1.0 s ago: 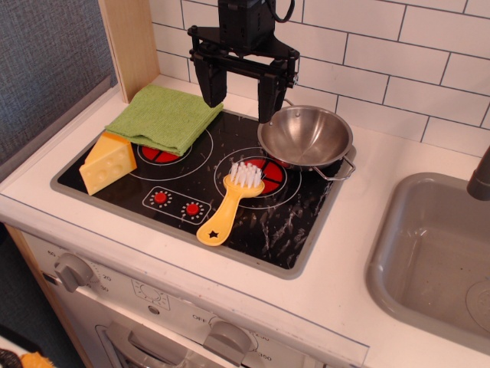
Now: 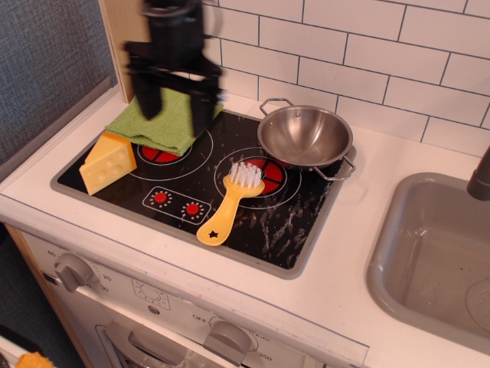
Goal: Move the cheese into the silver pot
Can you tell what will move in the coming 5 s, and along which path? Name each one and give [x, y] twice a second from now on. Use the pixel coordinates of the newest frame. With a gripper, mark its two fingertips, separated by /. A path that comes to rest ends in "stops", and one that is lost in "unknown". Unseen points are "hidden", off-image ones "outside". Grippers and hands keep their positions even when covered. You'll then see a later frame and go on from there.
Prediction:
yellow cheese wedge: [108, 163] [108, 163] [108, 162] [108, 161] [129, 154] [181, 136] [234, 118] [284, 122] [303, 131] stops
black robot gripper: [151, 117]/[200, 134] [81, 137]/[126, 153] [73, 151]/[113, 166] [80, 163]/[114, 176] [106, 163]/[136, 175] [158, 145]/[189, 156] [211, 126]/[241, 137] [260, 130]/[290, 140] [280, 134]/[314, 148] [263, 127]/[306, 147] [201, 117]/[247, 140]

